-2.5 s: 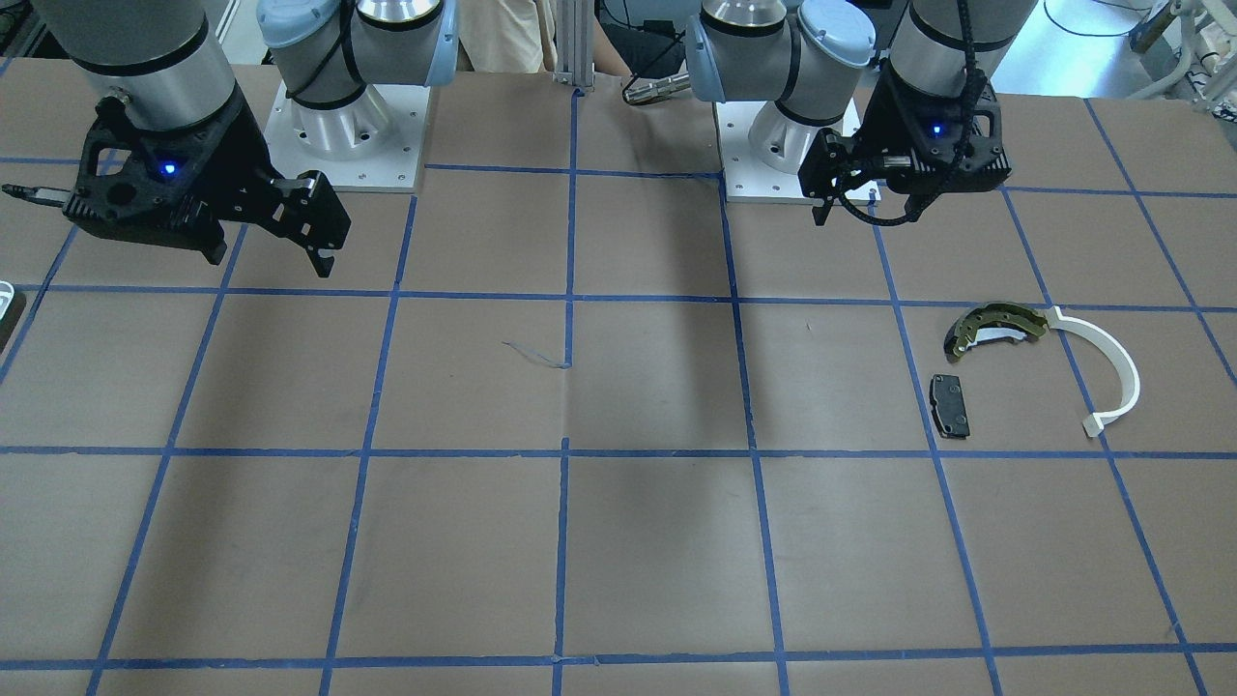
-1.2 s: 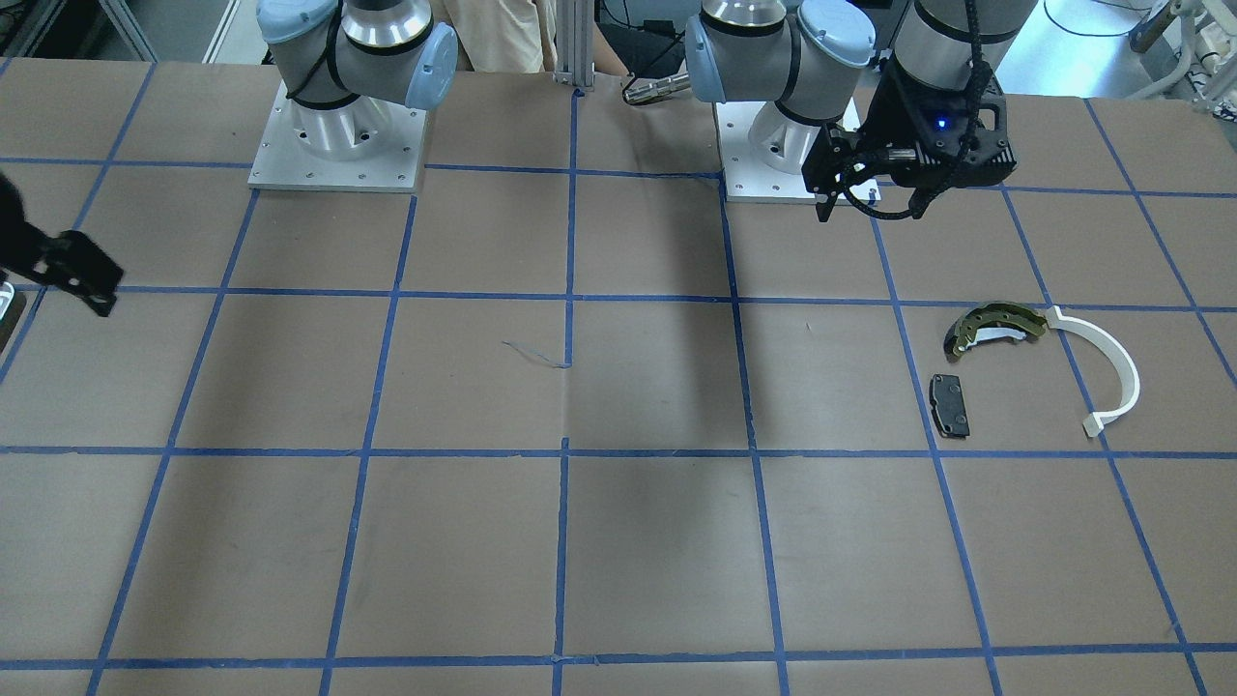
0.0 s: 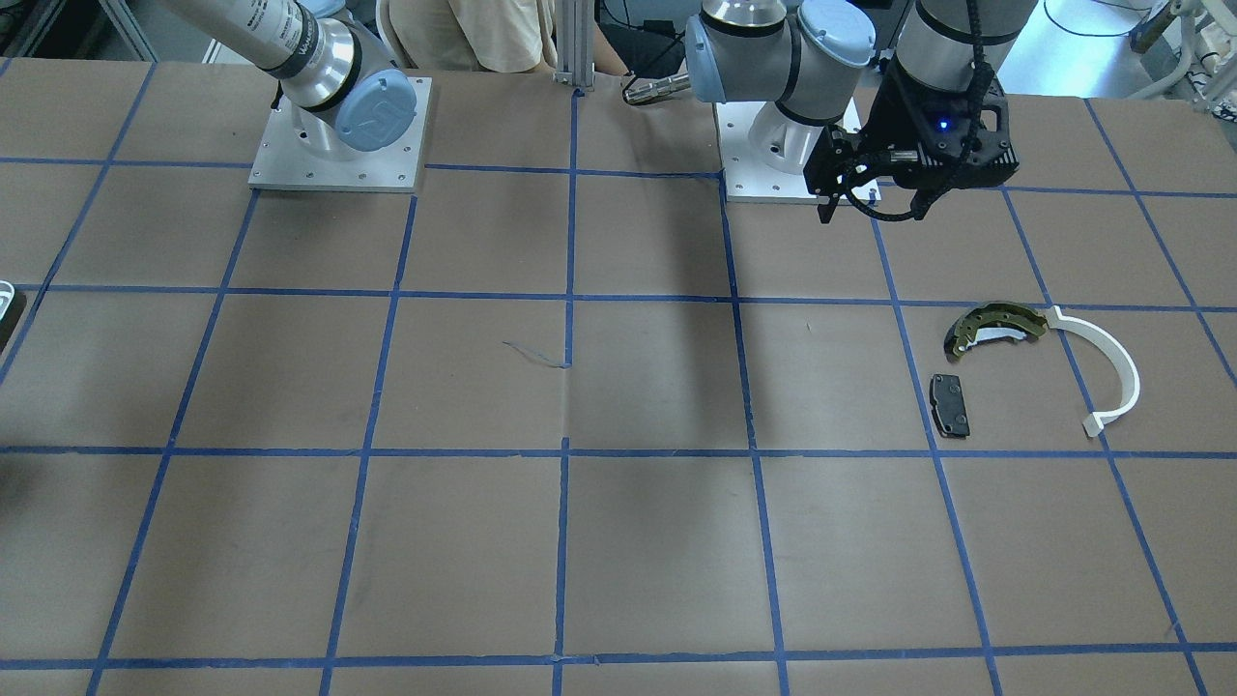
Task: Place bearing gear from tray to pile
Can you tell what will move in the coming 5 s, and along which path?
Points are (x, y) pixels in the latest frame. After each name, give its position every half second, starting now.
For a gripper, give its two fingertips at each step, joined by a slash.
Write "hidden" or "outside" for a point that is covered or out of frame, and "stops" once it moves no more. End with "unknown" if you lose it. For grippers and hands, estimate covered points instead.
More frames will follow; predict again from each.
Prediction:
robot's right gripper: outside outside outside outside outside outside (2, 431)/outside (251, 453)/(235, 443) (465, 421)/(451, 409) (566, 412)/(554, 400) (572, 433)/(533, 396)

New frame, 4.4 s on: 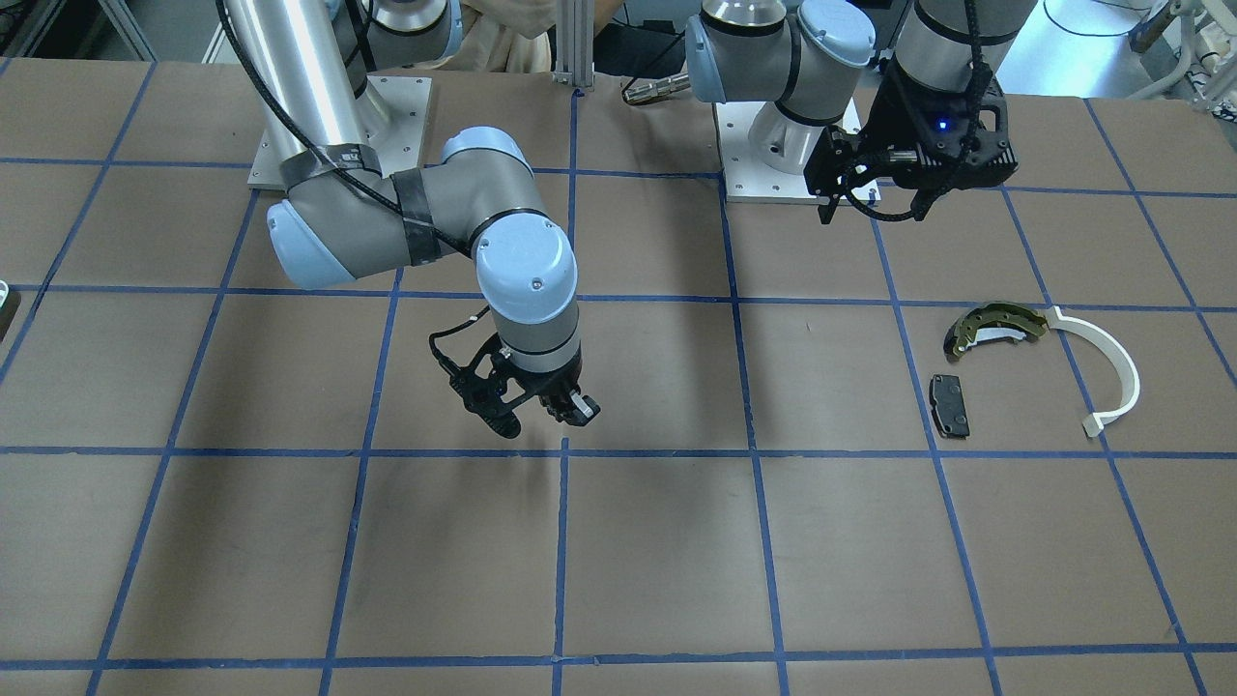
robot's left gripper: (909, 219)/(824, 222) (913, 222)/(828, 225) (913, 242)/(829, 246) (843, 313)/(762, 315) (723, 386)/(646, 380) (646, 422)/(574, 409) (611, 444)/(543, 429) (597, 447)/(544, 434) (591, 440)/(551, 430) (584, 439)/(558, 433) (586, 435)/(570, 431)
robot's right gripper: (560, 411)/(548, 399) (575, 429)/(541, 396) (472, 462)/(418, 416) (238, 463)/(165, 429) (29, 430)/outside outside outside outside outside outside outside

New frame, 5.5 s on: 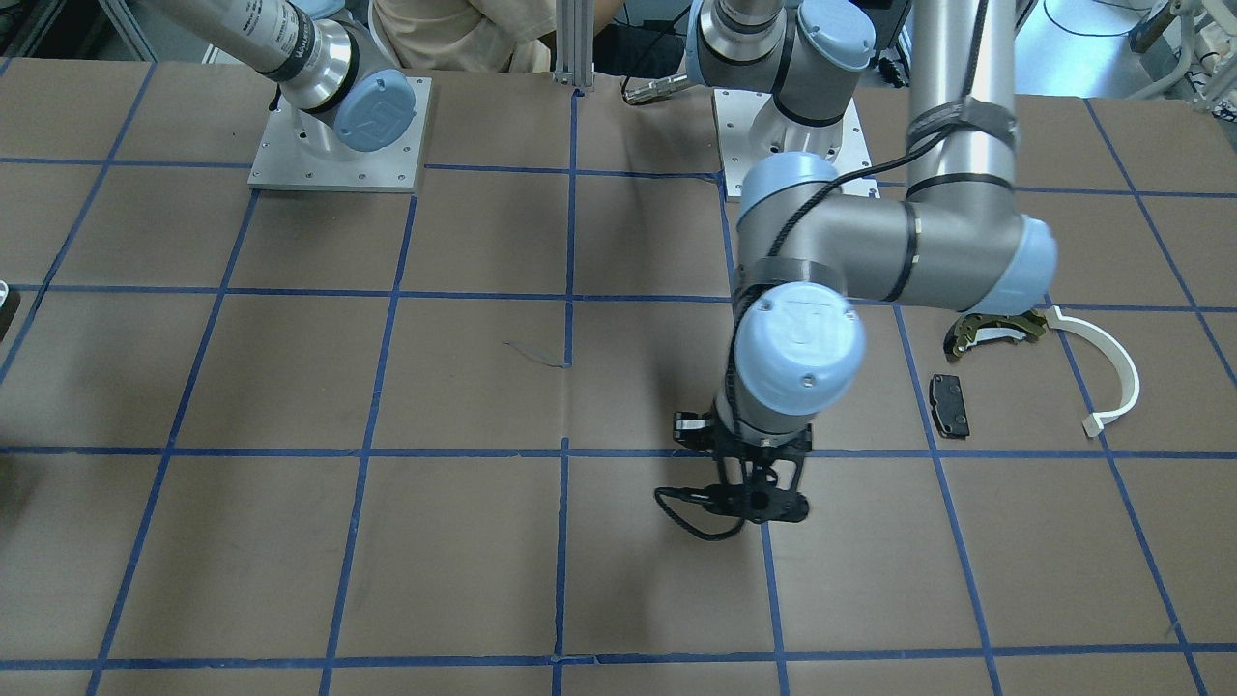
robot's left gripper: (739, 455)/(719, 453) (915, 454)/(894, 454) (1016, 426)/(997, 425) (1039, 405)/(1023, 405) (1014, 403)/(998, 404) (1003, 401)/(988, 402) (1022, 399)/(975, 402) (1034, 431)/(967, 436) (882, 453)/(804, 452) (723, 445)/(647, 435) (653, 453)/(583, 439)
robot's right gripper: outside outside (133, 446)/(113, 444) (384, 445)/(366, 439) (561, 427)/(545, 420) (603, 431)/(586, 422) (595, 454)/(540, 431) (436, 392)/(353, 372) (315, 280)/(216, 264) (315, 248)/(214, 235) (347, 269)/(247, 261)

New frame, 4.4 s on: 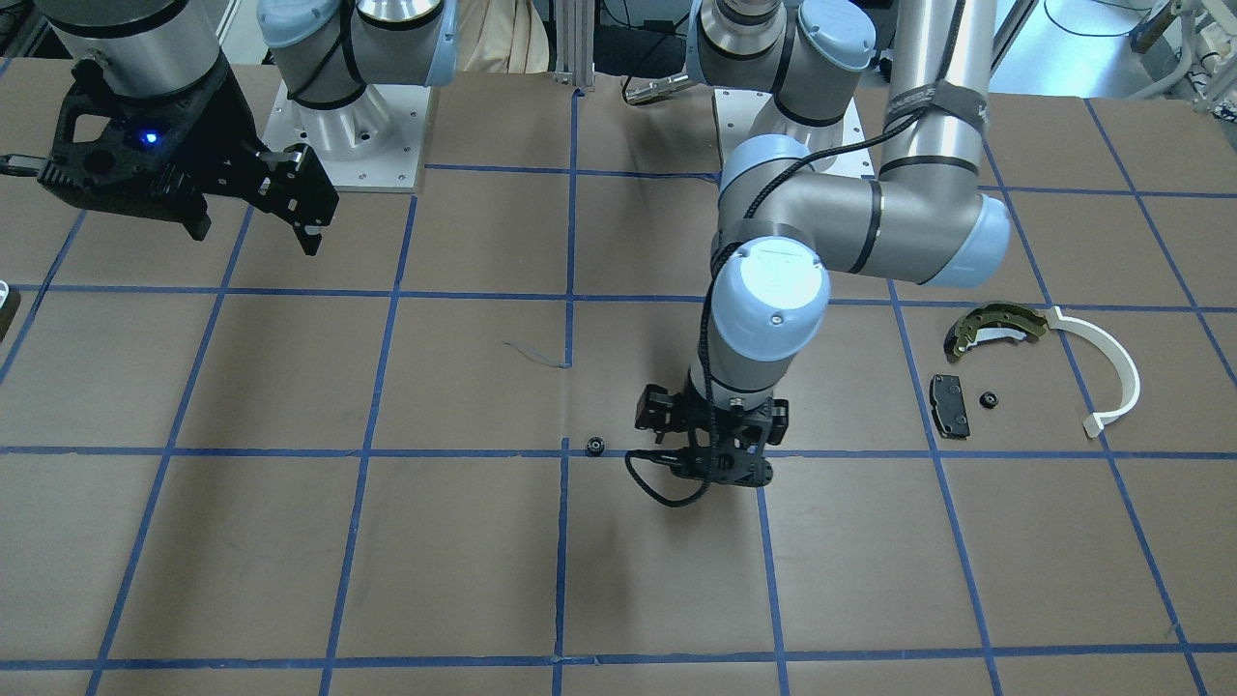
robot's left gripper: (742, 447)/(666, 438) (657, 450)/(586, 436) (636, 459)/(569, 444) (624, 457)/(569, 444) (607, 454)/(590, 450) (673, 463)/(654, 459) (862, 469)/(842, 467) (1007, 437)/(988, 437) (1040, 406)/(1024, 406) (1030, 403)/(1014, 404) (1020, 398)/(1005, 398)
robot's right gripper: (313, 249)/(212, 235) (341, 267)/(242, 257) (358, 282)/(256, 277) stops

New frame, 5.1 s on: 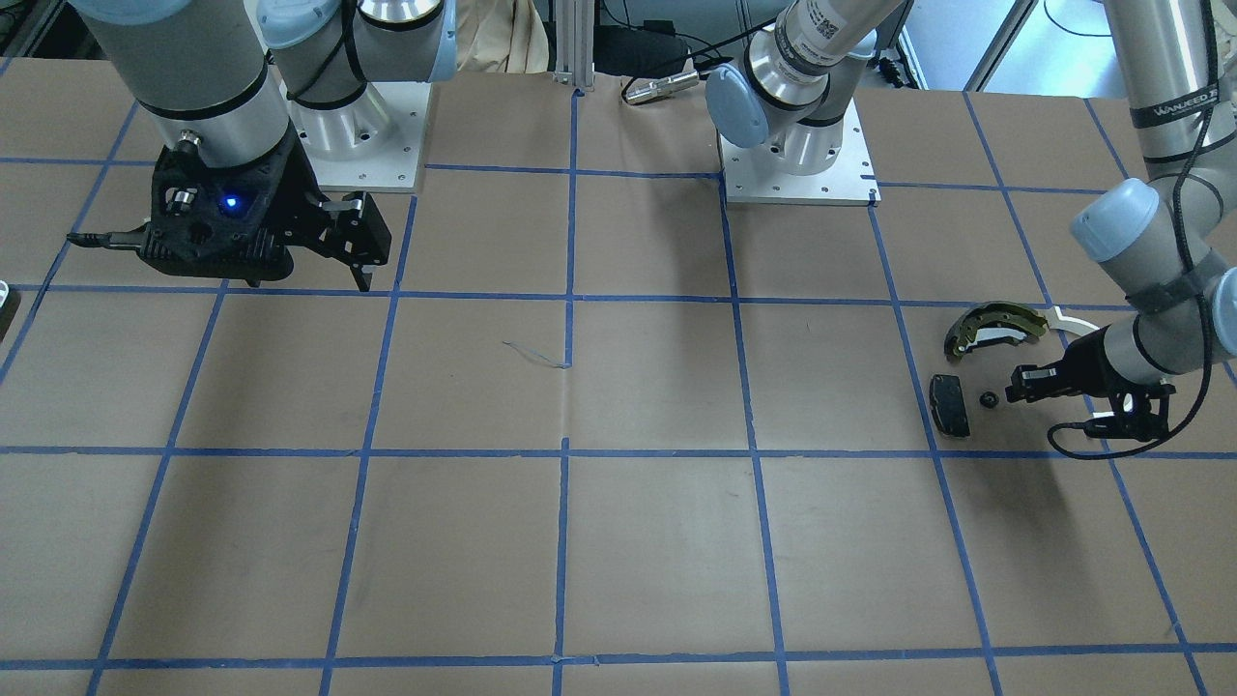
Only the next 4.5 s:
robot's left gripper: (1021, 397)/(1006, 397) (1019, 397)/(1004, 397) (1030, 391)/(989, 391) (1076, 389)/(1014, 390) (1103, 343)/(1031, 347) (1039, 307)/(951, 307) (963, 286)/(870, 287) (909, 283)/(816, 277) (910, 288)/(817, 275) (930, 286)/(837, 276)

